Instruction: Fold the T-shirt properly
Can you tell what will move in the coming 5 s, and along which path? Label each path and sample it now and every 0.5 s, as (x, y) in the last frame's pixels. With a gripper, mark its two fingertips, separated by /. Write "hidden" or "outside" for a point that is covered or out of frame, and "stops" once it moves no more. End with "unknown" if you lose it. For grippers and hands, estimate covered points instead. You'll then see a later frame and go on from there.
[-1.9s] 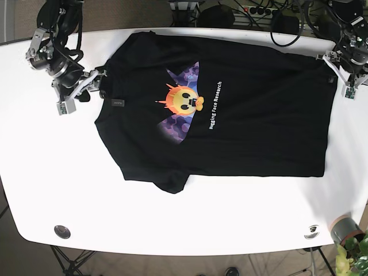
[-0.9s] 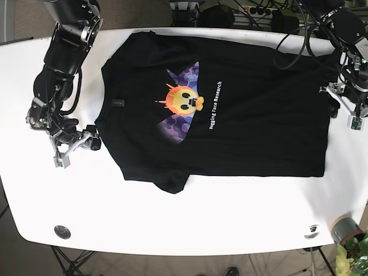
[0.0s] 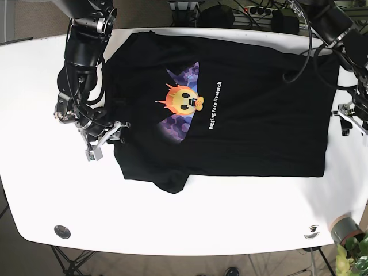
black printed T-shirt: (214, 109) (214, 108) (214, 108) (214, 108) (212, 107) (212, 151) (213, 206) (213, 253) (202, 217) (191, 167) (191, 144)
robot's left gripper: (364, 138)/(347, 138) (351, 158)/(330, 162) (333, 147)/(314, 150) (317, 150)/(302, 152) (309, 149)/(308, 149) (320, 171)/(319, 171) (337, 229)/(337, 229) outside (341, 235)/(341, 235) (322, 163)/(321, 163) (323, 123)/(323, 123)
robot's right gripper: (129, 138)/(115, 138) (123, 135)/(121, 135) (122, 136)/(121, 136) (123, 136)/(121, 136) (120, 136)/(119, 136) (105, 166)/(103, 166) (76, 237)/(74, 237) outside (67, 241)/(65, 242) (76, 157)/(74, 157) (82, 110)/(80, 109)

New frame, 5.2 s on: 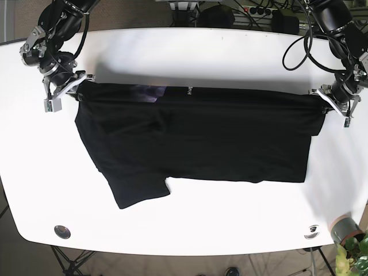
black printed T-shirt: (193, 137) (191, 123) (191, 123) (191, 122) (191, 122) (195, 114) (199, 108) stops
robot's left gripper: (321, 114)/(320, 114) (327, 98)/(317, 96) (344, 110)/(328, 106) (322, 119)/(306, 113) (306, 102)/(299, 100) (313, 80)/(306, 78) (326, 93)/(310, 87) (336, 135)/(318, 129) (336, 144)/(318, 139) (336, 140)/(318, 136) (336, 140)/(318, 136)
robot's right gripper: (86, 99)/(85, 99) (95, 76)/(84, 75) (91, 77)/(71, 77) (98, 80)/(76, 82) (95, 75)/(90, 75) (93, 65)/(90, 65) (93, 70)/(72, 72) (95, 113)/(73, 118) (108, 151)/(87, 156) (122, 170)/(103, 173) (130, 162)/(112, 164)

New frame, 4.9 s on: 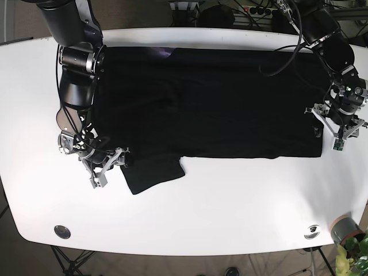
black printed T-shirt: (199, 108) (201, 107) (201, 108) (201, 108) (201, 108) (203, 107) (205, 106) (208, 104) (205, 97) (203, 92) (202, 91)
robot's left gripper: (336, 140)/(318, 136) (345, 149)/(328, 148) (342, 160)/(322, 161) (329, 150)/(311, 153) (317, 152)/(303, 154) (309, 154)/(309, 154) (320, 162)/(319, 162) (326, 141)/(326, 141) (327, 119)/(327, 119) (329, 103)/(316, 100) (336, 123)/(317, 118)
robot's right gripper: (129, 163)/(111, 164) (142, 161)/(130, 163) (135, 160)/(133, 160) (139, 160)/(136, 160) (138, 160)/(136, 160) (135, 164)/(133, 164) (119, 170)/(118, 170) (116, 143)/(114, 144) (117, 110)/(115, 110) (123, 91)/(109, 94) (125, 104)/(106, 109)

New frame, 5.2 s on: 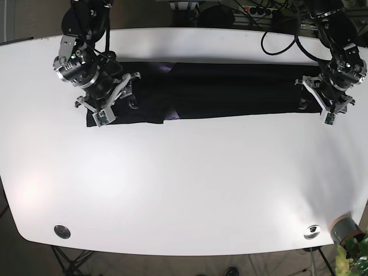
black printed T-shirt: (202, 91) (200, 99) (194, 115) (191, 121) (191, 121) (191, 121) (189, 121) (178, 123) (167, 125) (158, 126) (157, 125)
robot's left gripper: (323, 114)/(304, 109) (319, 101)/(302, 96) (304, 130)/(287, 126) (329, 138)/(312, 139) (321, 122)/(301, 124) (313, 121)/(294, 124) (300, 124)/(293, 124) (289, 138)/(286, 137) (232, 138)/(229, 136) (213, 143)/(210, 142) (197, 140)/(192, 138)
robot's right gripper: (133, 108)/(115, 114) (134, 105)/(117, 109) (118, 130)/(102, 132) (115, 132)/(99, 134) (115, 133)/(100, 135) (118, 133)/(102, 135) stops

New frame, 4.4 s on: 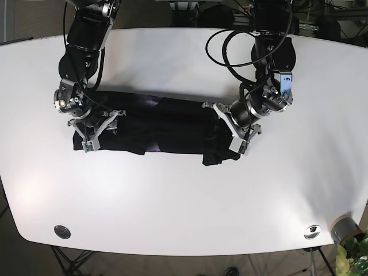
robot's left gripper: (213, 141)/(210, 140) (199, 139)/(196, 137) (188, 141)/(172, 132) (173, 145)/(157, 132) (191, 151)/(181, 145) (165, 130)/(160, 125) (194, 161)/(181, 153) (245, 157)/(226, 153) (247, 140)/(230, 139) (245, 139)/(227, 135) (244, 139)/(227, 136)
robot's right gripper: (118, 133)/(102, 134) (118, 133)/(103, 134) (121, 133)/(105, 135) (122, 133)/(106, 135) (122, 134)/(107, 136) (126, 136)/(110, 137) (117, 147)/(101, 147) (84, 149)/(68, 141) (81, 134)/(69, 123) (104, 132)/(91, 122) (98, 126)/(97, 125)

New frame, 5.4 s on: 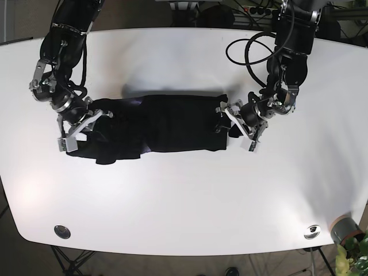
black printed T-shirt: (151, 126) (178, 125) (183, 125) (183, 125) (183, 125) (185, 124) (186, 124) (186, 124) (186, 123) (188, 124) (189, 124)
robot's left gripper: (232, 136)/(215, 131) (227, 135)/(209, 128) (226, 135)/(209, 128) (227, 137)/(213, 131) (238, 127)/(224, 122) (273, 136)/(258, 133) (282, 140)/(267, 137) (224, 146)/(208, 136) (199, 129)/(186, 118) (232, 127)/(218, 119) (239, 143)/(224, 135)
robot's right gripper: (103, 138)/(101, 138) (166, 136)/(163, 137) (189, 132)/(187, 132) (190, 134)/(187, 135) (200, 130)/(178, 137) (225, 119)/(200, 131) (219, 137)/(191, 149) (165, 171)/(155, 173) (164, 159)/(158, 159) (164, 152)/(158, 153) (162, 154)/(155, 155)

